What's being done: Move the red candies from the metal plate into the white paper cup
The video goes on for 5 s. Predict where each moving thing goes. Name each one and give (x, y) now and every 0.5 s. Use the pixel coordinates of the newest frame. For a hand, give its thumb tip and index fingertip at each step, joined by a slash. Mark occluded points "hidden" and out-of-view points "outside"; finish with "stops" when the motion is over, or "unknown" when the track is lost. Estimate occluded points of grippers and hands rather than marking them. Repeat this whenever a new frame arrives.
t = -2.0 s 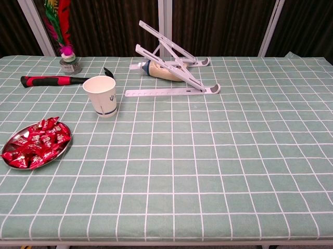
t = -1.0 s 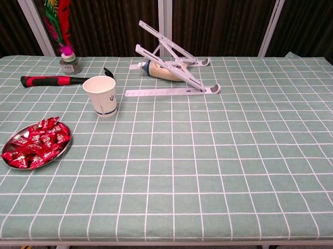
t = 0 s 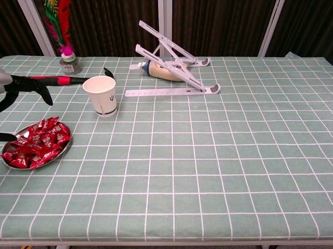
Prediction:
red wrapped candy: (35, 143) (35, 143) (36, 143) (36, 144) (34, 142) (36, 100) (94, 68) (114, 85) (146, 111) (162, 123) (162, 123)
red wrapped candy: (47, 142) (47, 142) (45, 144) (41, 147) stops
left robot hand: (16, 139)/(52, 104) (27, 157)/(58, 127) (30, 161)/(58, 138) (30, 156)/(52, 144) (30, 148)/(41, 139) (43, 107)/(45, 100) (98, 76)/(100, 70) (102, 80)/(108, 75) (87, 73)/(97, 66) (92, 77)/(103, 70) (128, 107)/(141, 98)

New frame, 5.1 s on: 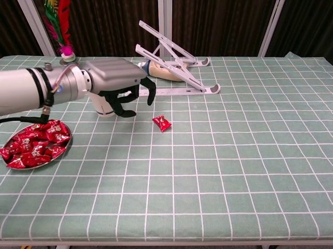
red wrapped candy: (162, 123) (162, 123) (161, 122) (141, 98) (102, 59) hidden hidden hidden hidden hidden hidden
red wrapped candy: (54, 132) (54, 132) (54, 132) (54, 132) (54, 132) (54, 132) (54, 132) (54, 132) (54, 133) (52, 136) (50, 140)
red wrapped candy: (51, 125) (51, 125) (51, 125) (51, 125) (51, 125) (51, 125) (51, 125) (51, 125) (50, 126) (45, 129) (44, 132)
left robot hand: (135, 114)/(149, 104) (149, 126)/(161, 116) (155, 127)/(164, 117) (136, 102)/(142, 93) (97, 67)/(103, 55) (89, 80)/(100, 62) (33, 111)/(57, 82) (17, 142)/(43, 115) (26, 145)/(52, 123) (26, 148)/(50, 128) (35, 144)/(49, 131)

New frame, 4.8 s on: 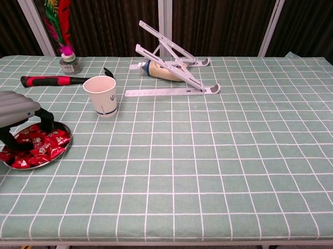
red wrapped candy: (30, 131) (32, 133) (39, 122) (70, 65) (93, 84) hidden hidden hidden hidden hidden hidden
red wrapped candy: (43, 132) (45, 132) (43, 132) (42, 131) (42, 131) (42, 131) (42, 131) (42, 131) (35, 132) stops
left robot hand: (32, 146)/(50, 132) (40, 140)/(48, 129) (42, 126)/(45, 121) (73, 70)/(77, 66) (92, 78)/(100, 73) (79, 83)/(92, 66) (55, 118)/(75, 95) (48, 150)/(69, 129) (42, 156)/(60, 134) (31, 151)/(55, 132) (34, 152)/(49, 137)

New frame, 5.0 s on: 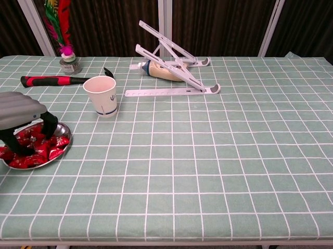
red wrapped candy: (41, 147) (43, 146) (46, 136) (57, 95) (93, 72) (103, 76) (106, 87) (105, 93) stops
red wrapped candy: (37, 131) (36, 130) (48, 129) stops
left robot hand: (34, 152)/(49, 137) (37, 147)/(47, 140) (40, 138)/(45, 131) (52, 98)/(55, 91) (88, 73)/(91, 67) (97, 75)/(102, 70) (98, 75)/(104, 72) (57, 79)/(68, 68) (5, 122)/(17, 103) (12, 148)/(27, 129) (22, 151)/(36, 134)

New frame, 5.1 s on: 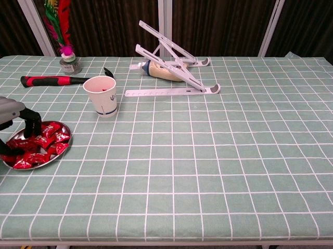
red wrapped candy: (23, 144) (22, 142) (28, 129) (65, 83) (102, 77) (109, 88) stops
red wrapped candy: (42, 141) (42, 143) (47, 140) (39, 143) (39, 143) (39, 143) (39, 143) (39, 143) (39, 142) (39, 135) (47, 114)
red wrapped candy: (49, 130) (49, 130) (49, 130) (50, 130) (50, 130) (50, 130) (50, 131) (49, 131) (40, 130) (37, 130) (37, 132)
left robot hand: (23, 151)/(37, 135) (30, 148)/(32, 139) (34, 134)/(36, 125) (67, 88)/(69, 80) (104, 81)/(108, 76) (81, 84)/(95, 72) (48, 102)/(66, 85) (41, 146)/(61, 130) (42, 149)/(54, 134) (45, 142)/(50, 132) (53, 120)/(55, 113)

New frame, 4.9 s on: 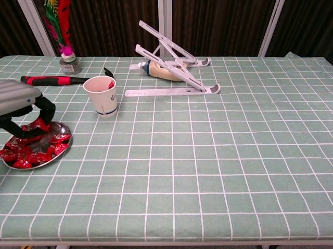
red wrapped candy: (38, 125) (79, 71) (93, 90) (100, 93) stops
red wrapped candy: (36, 133) (39, 130) (39, 130) (39, 130) (39, 130) (40, 131) (43, 133) (38, 135) (35, 134) (67, 89) (91, 74)
left robot hand: (44, 131)/(47, 123) (86, 78)/(87, 72) (103, 78)/(108, 75) (95, 73)/(106, 63) (58, 110)/(70, 98) (35, 135)/(48, 122) (40, 142)/(50, 128) (40, 142)/(45, 132) (42, 140)/(41, 132) (74, 95)/(73, 87) (97, 79)/(98, 72)

